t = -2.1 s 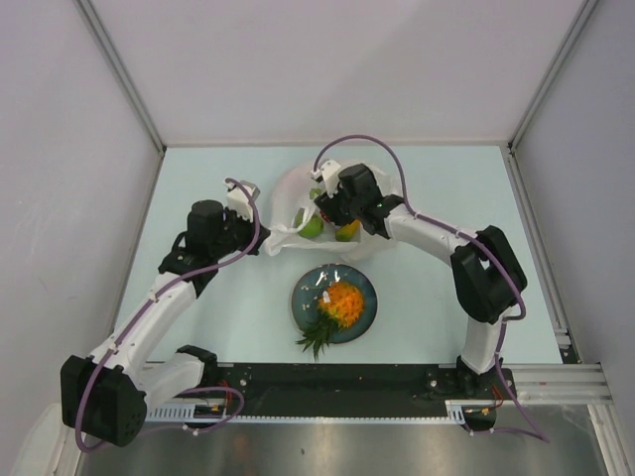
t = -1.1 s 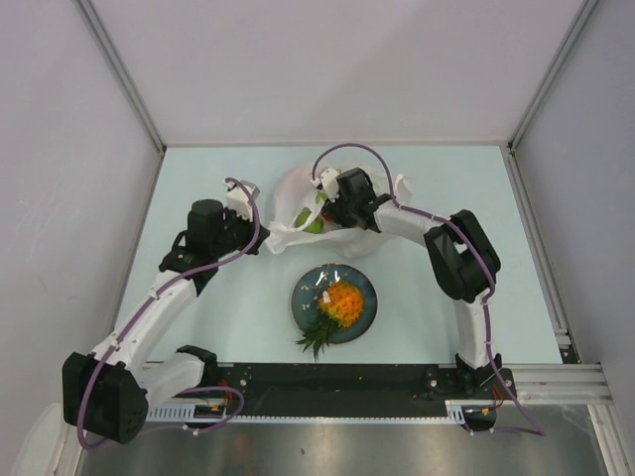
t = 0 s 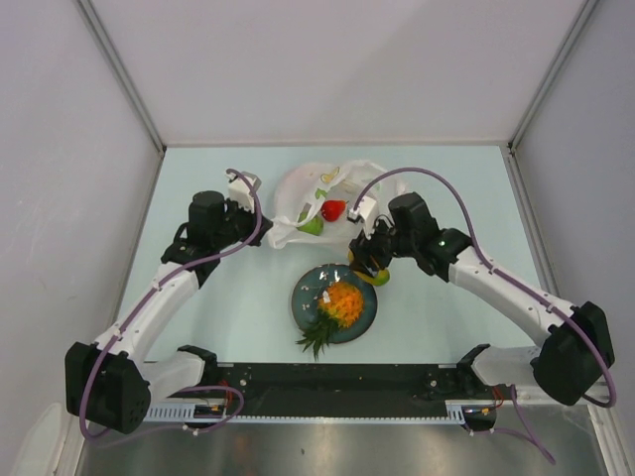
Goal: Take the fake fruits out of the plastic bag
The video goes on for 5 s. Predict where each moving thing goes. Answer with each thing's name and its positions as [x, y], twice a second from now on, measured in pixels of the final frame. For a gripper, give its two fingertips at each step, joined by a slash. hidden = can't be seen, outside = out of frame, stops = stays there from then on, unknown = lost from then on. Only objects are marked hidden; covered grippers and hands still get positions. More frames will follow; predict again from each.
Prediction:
toy pineapple: [333, 313] [333, 313] [333, 317] [329, 319] [314, 307] stops
yellow-green mango: [369, 270] [370, 277] [367, 288] [364, 294] [357, 295] stops
red pear: [333, 210] [333, 210] [333, 210] [333, 210] [333, 210] [333, 210] [334, 208] [332, 207] [332, 195] [348, 248] [363, 319]
robot's left gripper: [271, 223]/[271, 223] [272, 221]/[272, 221] [272, 221]/[272, 221] [272, 221]/[272, 221] [273, 222]/[273, 222] [274, 219]/[274, 219] [273, 218]/[273, 218] [274, 220]/[274, 220] [274, 220]/[274, 220] [275, 216]/[275, 216] [276, 211]/[276, 211]
robot's right gripper: [350, 265]/[361, 247] [351, 271]/[361, 255] [349, 286]/[358, 270] [346, 293]/[359, 270] [347, 263]/[359, 237] [326, 211]/[338, 196] [328, 210]/[349, 192] [330, 208]/[337, 200] [328, 189]/[336, 180] [344, 256]/[348, 243] [366, 320]/[362, 305]

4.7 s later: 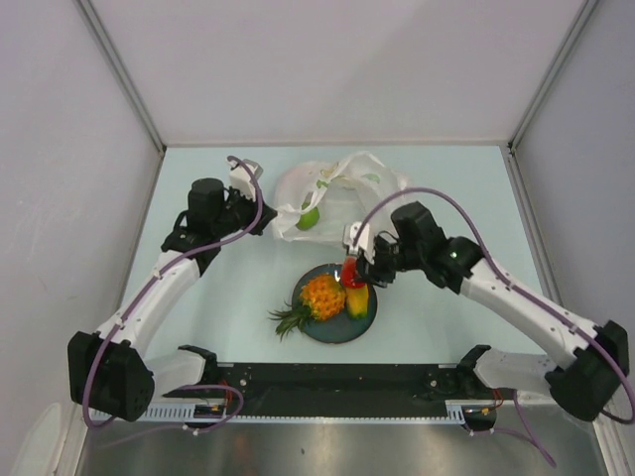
white plastic bag: [342, 201] [344, 201] [344, 200] [344, 201] [342, 202] [339, 206] [334, 210] [330, 213] [329, 216] [330, 215] [334, 202]
red pear: [354, 274] [360, 325] [352, 337] [345, 327] [341, 325] stops
round green fruit: [307, 216] [306, 216] [306, 216] [306, 215] [306, 215] [306, 216] [304, 218] [302, 219] [304, 216] [308, 223] [314, 239]
robot's left gripper: [276, 212]/[276, 212] [277, 211]/[277, 211] [280, 209]/[280, 209] [278, 210]/[278, 210] [276, 214]/[276, 214] [275, 219]/[275, 219] [261, 219]/[261, 219] [260, 231]/[260, 231] [262, 234]/[262, 234] [263, 230]/[263, 230] [270, 197]/[270, 197]
robot's right gripper: [354, 278]/[356, 263] [364, 326]/[360, 311] [352, 345]/[352, 330] [348, 325]/[355, 314] [331, 336]/[348, 311] [332, 271]/[346, 253] [331, 252]/[338, 244] [310, 236]/[329, 215] [296, 225]/[315, 206] [303, 212]/[316, 196] [319, 257]/[324, 236]

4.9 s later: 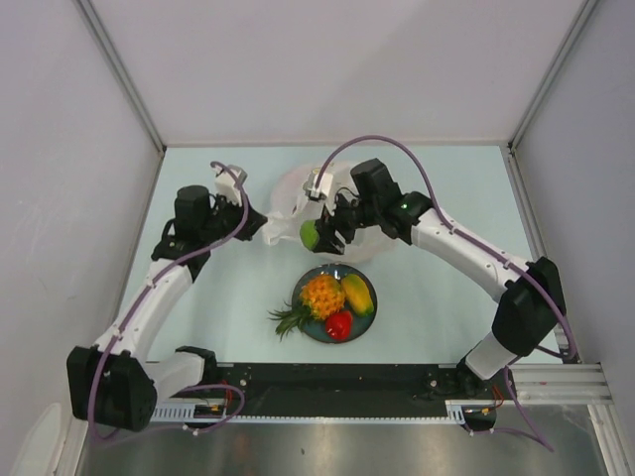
white plastic bag: [331, 212] [341, 177] [342, 186] [342, 187] [342, 187] [342, 187] [342, 189] [341, 195] [337, 203] [334, 210] [330, 208]
yellow-green mango: [357, 295] [357, 295] [357, 295] [356, 296] [359, 303] stops
round green fruit: [313, 235] [321, 249] [334, 252] [334, 264] [338, 272] [342, 275] stops
red bell pepper: hidden hidden [297, 185] [296, 186] [296, 187] [296, 187] [296, 188] [295, 191] [294, 197] [295, 202] [292, 203]
robot's left gripper: [266, 217]/[266, 217] [274, 122]/[274, 122] [272, 153]/[272, 153] [271, 157]/[271, 157] [271, 159]/[271, 159] [271, 160]/[271, 160] [271, 160]/[271, 160] [272, 167]/[272, 167] [265, 199]/[265, 199] [260, 218]/[260, 218] [270, 216]/[270, 216]
robot's right gripper: [314, 246]/[320, 224] [322, 260]/[326, 238] [336, 263]/[338, 242] [337, 276]/[336, 255] [342, 281]/[340, 261] [346, 285]/[343, 263] [348, 280]/[345, 249] [335, 210]/[346, 185] [309, 245]/[319, 226] [308, 216]/[329, 199] [290, 202]/[315, 195]

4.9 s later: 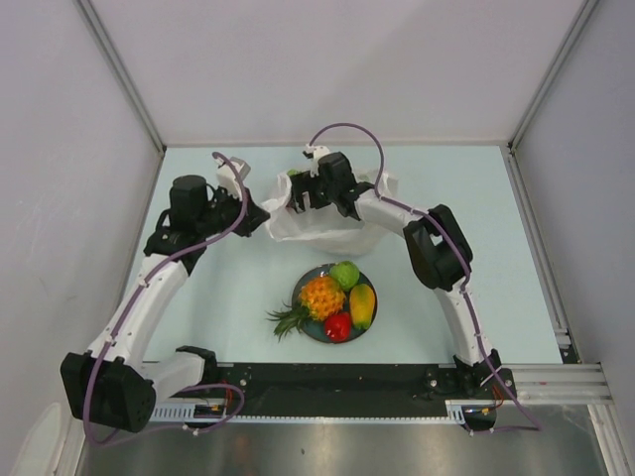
white plastic bag: [330, 210] [330, 196] [325, 192] [313, 196] [317, 192] [317, 190] [312, 193] stops
red bell pepper: [292, 203] hidden hidden hidden hidden hidden [269, 189] stops
robot's left gripper: [269, 214]/[269, 214] [274, 222]/[274, 222] [269, 181]/[269, 181] [273, 185]/[278, 188] [284, 187]/[300, 198] [299, 186]/[299, 186] [264, 211]/[264, 211] [256, 231]/[256, 231] [267, 238]/[267, 238] [241, 199]/[267, 213] [260, 182]/[260, 182]
robot's right gripper: [292, 204]/[317, 195] [279, 195]/[303, 192] [267, 198]/[290, 195] [248, 200]/[266, 196] [276, 198]/[279, 197] [283, 201]/[284, 201] [313, 194]/[313, 194] [277, 211]/[290, 203] [260, 203]/[282, 190] [263, 201]/[286, 190] [269, 206]/[291, 194]

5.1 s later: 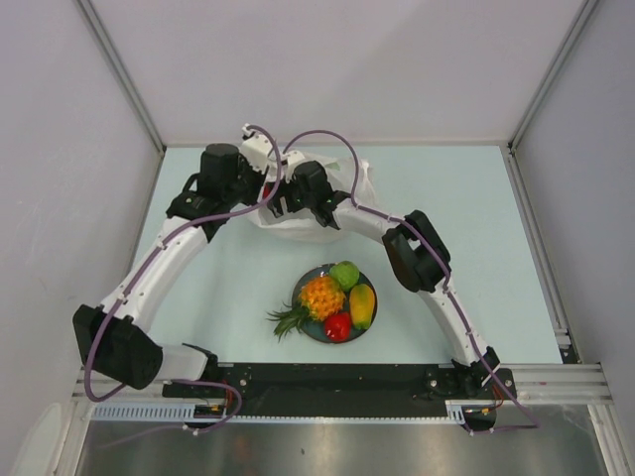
white plastic bag: [311, 197] [309, 204] [304, 209] [302, 210] [295, 211] [284, 201] [296, 174] [296, 176] [295, 179] stops
red bell pepper: [270, 193] [266, 221] [267, 223] [276, 224] [297, 216] [319, 239] [318, 244] [314, 251] [314, 259] [316, 265] [318, 270]
robot's left gripper: [260, 183]/[260, 183] [258, 197]/[258, 197] [262, 214]/[262, 214] [252, 213]/[252, 213] [250, 196]/[250, 196] [237, 151]/[237, 151] [236, 126]/[236, 126] [237, 142]/[237, 142] [240, 144]/[240, 144] [241, 149]/[241, 149] [243, 150]/[243, 150]
robot's right gripper: [269, 206]/[291, 194] [253, 209]/[277, 195] [240, 226]/[259, 213] [257, 226]/[272, 213] [284, 232]/[292, 210] [310, 258]/[309, 234] [311, 264]/[309, 242] [307, 267]/[306, 249] [307, 278]/[305, 259] [309, 284]/[307, 266] [311, 286]/[309, 268]

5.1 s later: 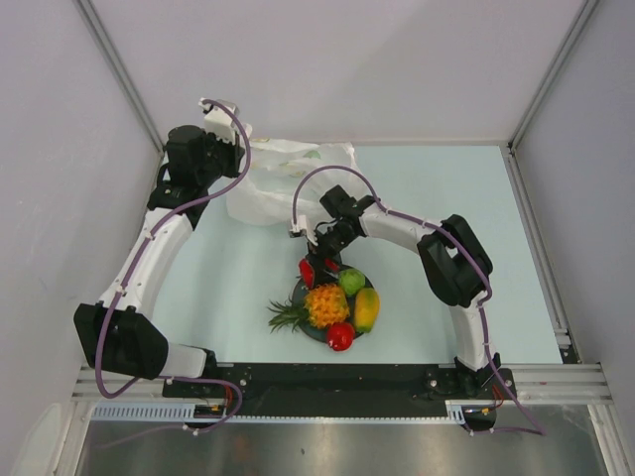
red pear: [340, 336] [343, 348] [345, 352] [347, 356] [348, 357] [348, 357] [349, 352] [350, 307] [349, 264] [358, 277] [356, 291]
robot's left gripper: [243, 150]/[243, 150] [244, 150]/[244, 150] [247, 151]/[247, 151] [235, 147]/[257, 153] [232, 157]/[256, 164] [232, 163]/[256, 169] [234, 163]/[257, 169] [235, 166]/[259, 173] stops
robot's right gripper: [313, 289]/[310, 268] [310, 284]/[307, 260] [309, 276]/[307, 251] [342, 285]/[330, 256] [361, 349]/[338, 334] [355, 361]/[332, 350] [355, 359]/[340, 352] [353, 306]/[345, 291] [345, 262]/[351, 255] [355, 269]/[364, 263] [352, 289]/[361, 281]

